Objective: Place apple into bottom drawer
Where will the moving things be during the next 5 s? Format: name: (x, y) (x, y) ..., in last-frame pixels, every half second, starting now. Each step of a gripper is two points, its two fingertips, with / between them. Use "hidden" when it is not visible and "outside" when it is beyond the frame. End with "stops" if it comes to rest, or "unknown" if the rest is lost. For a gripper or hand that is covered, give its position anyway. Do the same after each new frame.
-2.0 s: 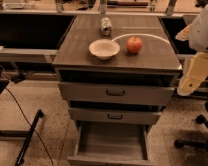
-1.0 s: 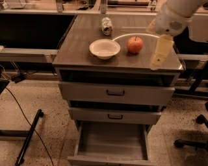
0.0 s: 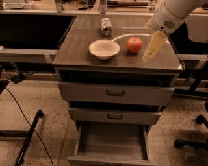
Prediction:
red apple: (134, 45) (134, 45) (134, 45) (134, 45) (134, 45) (134, 44) (136, 45) (141, 55) (141, 64) (142, 75) (146, 88)
robot gripper: (145, 60)/(145, 26) (139, 53)/(144, 24) (135, 50)/(143, 26) (133, 49)/(139, 32) (131, 49)/(136, 39) (131, 49)/(137, 37) (135, 51)/(140, 36) (140, 62)/(144, 45) (140, 71)/(142, 55) (140, 82)/(143, 65) (144, 95)/(147, 78)

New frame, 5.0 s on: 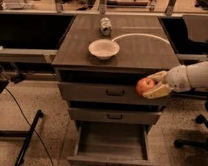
red apple: (146, 88) (143, 96) (139, 116) (135, 128) (134, 137) (132, 148) (132, 148) (127, 141) (121, 137) stops
robot gripper: (144, 95)/(147, 78) (142, 104)/(145, 87) (138, 125)/(139, 106) (135, 137)/(135, 118) (133, 145)/(133, 127) (130, 157)/(133, 139) (130, 157)/(133, 140) (124, 148)/(129, 133) (118, 144)/(123, 129) (116, 145)/(122, 131) (116, 145)/(122, 131)

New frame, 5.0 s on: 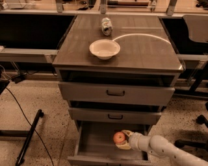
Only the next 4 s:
red apple: (119, 138) (119, 142) (116, 144) (112, 145) (109, 145) (110, 144) (110, 150) (106, 149) (103, 148)
robot gripper: (116, 145)/(122, 131) (116, 149)/(122, 136) (114, 150)/(119, 137) (110, 151)/(115, 138) (106, 151)/(111, 139) (107, 150)/(112, 138) (106, 154)/(114, 135) (107, 156)/(116, 134) (108, 159)/(118, 133)

